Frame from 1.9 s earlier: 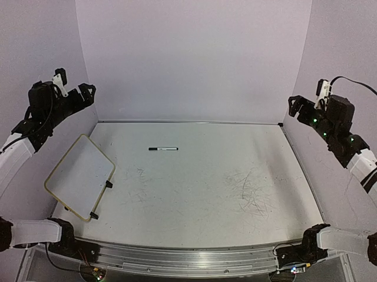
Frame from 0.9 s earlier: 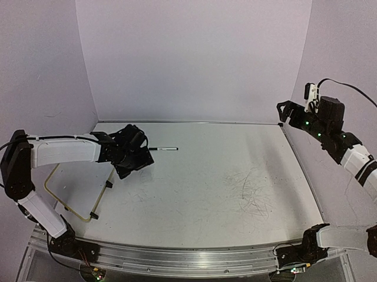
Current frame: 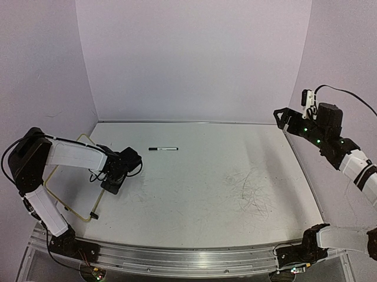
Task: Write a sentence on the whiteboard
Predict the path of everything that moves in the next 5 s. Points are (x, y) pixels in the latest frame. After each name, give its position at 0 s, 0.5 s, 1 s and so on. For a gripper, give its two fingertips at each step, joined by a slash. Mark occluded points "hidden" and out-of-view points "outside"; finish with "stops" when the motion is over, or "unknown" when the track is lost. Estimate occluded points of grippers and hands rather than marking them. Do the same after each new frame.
yellow-framed whiteboard: (81, 177) (81, 177) (82, 176) (117, 168) (154, 160) (186, 158) (205, 157) (205, 157) (205, 157) (205, 157) (198, 158)
robot's left gripper: (110, 188)/(115, 178) (107, 190)/(111, 182) (109, 187)/(111, 184) (127, 185)/(130, 183) (168, 187)/(171, 187) (204, 188)/(208, 187) (215, 191)/(227, 190) (194, 187)/(216, 191) (168, 176)/(190, 176) (172, 192)/(191, 192) (170, 190)/(185, 189)
robot's right gripper: (275, 112)/(293, 119) (274, 114)/(292, 121) (272, 115)/(290, 122) (271, 117)/(288, 124) (256, 136)/(272, 140) (251, 143)/(267, 147) (250, 147)/(266, 152) (237, 148)/(251, 150) (228, 146)/(243, 148) (226, 149)/(241, 150) (224, 146)/(240, 149)

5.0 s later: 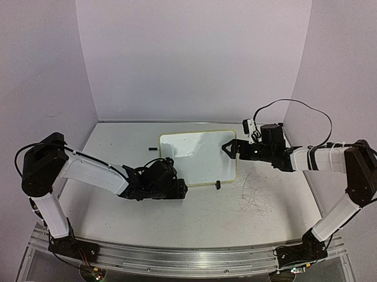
yellow-framed whiteboard: (198, 158) (198, 158) (206, 157) (215, 160) (220, 162) stops
white marker pen: (164, 149) (164, 149) (164, 149) (164, 149) (164, 149) (164, 149) (164, 149) (165, 153) (167, 157) (167, 157) (178, 151)
black marker cap: (153, 149) (153, 149) (153, 149) (153, 149) (153, 149) (153, 149) (153, 149) (154, 154) (156, 162) (156, 162) (167, 158)
robot's left gripper: (170, 190)/(186, 189) (177, 188)/(184, 188) (184, 186)/(187, 187) (196, 189)/(199, 189) (190, 191)/(205, 194) (129, 140)/(147, 135) (150, 136)/(162, 131) (160, 145)/(170, 143) (160, 156)/(173, 158) (159, 159)/(165, 161) (152, 164)/(154, 165)
robot's right gripper: (223, 147)/(239, 149) (229, 145)/(245, 148) (237, 140)/(255, 144) (260, 132)/(278, 138) (262, 134)/(281, 139) (261, 129)/(280, 132) (261, 132)/(281, 134) (262, 132)/(282, 133) (260, 133)/(280, 134) (259, 133)/(279, 135) (269, 125)/(289, 131)

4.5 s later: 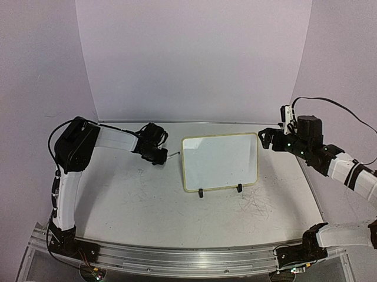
white marker pen: (167, 157) (178, 151) (189, 146) (199, 142) (210, 157) (210, 158) (210, 158) (208, 160) (207, 161) (207, 162) (206, 165)
black marker cap: (156, 162) (167, 158) (178, 154) (189, 152) (196, 165) (197, 166) (197, 166) (193, 168) (193, 170) stops
robot's left gripper: (159, 159)/(165, 161) (152, 164)/(154, 165) (137, 143)/(139, 143) (193, 156)/(194, 158) (197, 165)/(198, 167) (197, 165)/(198, 167) (197, 164)/(198, 166) (186, 165)/(194, 175) (190, 171)/(192, 173) (190, 171)/(191, 173) (188, 174)/(189, 176)
robot's right gripper: (259, 133)/(279, 135) (269, 125)/(289, 131) (252, 120)/(269, 123) (215, 130)/(225, 135) (207, 153)/(210, 157) (202, 160)/(203, 162) (202, 160)/(202, 161) (203, 160)/(203, 161) (204, 162)/(204, 163) (203, 164)/(204, 165) (202, 167)/(202, 169)

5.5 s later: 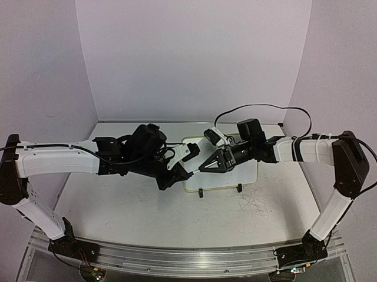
white marker pen: (204, 167) (203, 170) (203, 171) (203, 171) (207, 169) (229, 153) (247, 142) (265, 131) (276, 122) stops
black marker cap: (190, 175) (188, 177) (188, 178) (189, 178) (188, 177) (171, 170) hidden hidden hidden hidden hidden
robot's left gripper: (186, 175)/(187, 177) (184, 174)/(187, 180) (187, 179)/(189, 185) (187, 179)/(190, 185) (189, 179)/(190, 182) (167, 166)/(168, 169) (144, 172)/(146, 173) (146, 186)/(149, 186) (144, 189)/(147, 189) (141, 189)/(143, 189) (138, 190)/(144, 190)
robot's right gripper: (200, 170)/(200, 170) (199, 172)/(199, 172) (199, 172)/(199, 173) (199, 172)/(200, 173) (200, 172)/(200, 173) (233, 151)/(233, 151) (261, 131)/(262, 131) (279, 121)/(281, 121) (276, 123)/(278, 124) (277, 123)/(279, 124) (274, 125)/(276, 125)

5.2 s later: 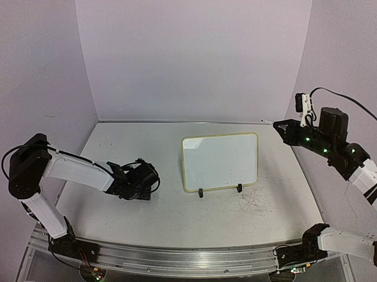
white marker pen: (274, 124) (276, 129) (274, 133) (255, 138) (240, 141) (230, 140) (222, 138) (217, 138) (210, 142) (203, 145) (202, 147)
robot's left gripper: (136, 189)/(145, 190) (131, 176)/(148, 177) (127, 148)/(148, 149) (152, 138)/(164, 141) (154, 147)/(164, 149) (149, 152)/(160, 151) (155, 152)/(164, 150) (170, 153)/(176, 152) (180, 156)/(183, 155) (184, 156)/(185, 155) (184, 157)/(185, 157)
robot's right gripper: (275, 124)/(277, 125) (276, 129)/(278, 130) (275, 132)/(277, 132) (261, 132)/(263, 133) (240, 140)/(242, 140) (229, 139)/(231, 139) (222, 138)/(224, 138) (218, 136)/(220, 136) (207, 144)/(209, 143) (203, 147)/(205, 146) (201, 150)/(203, 149)

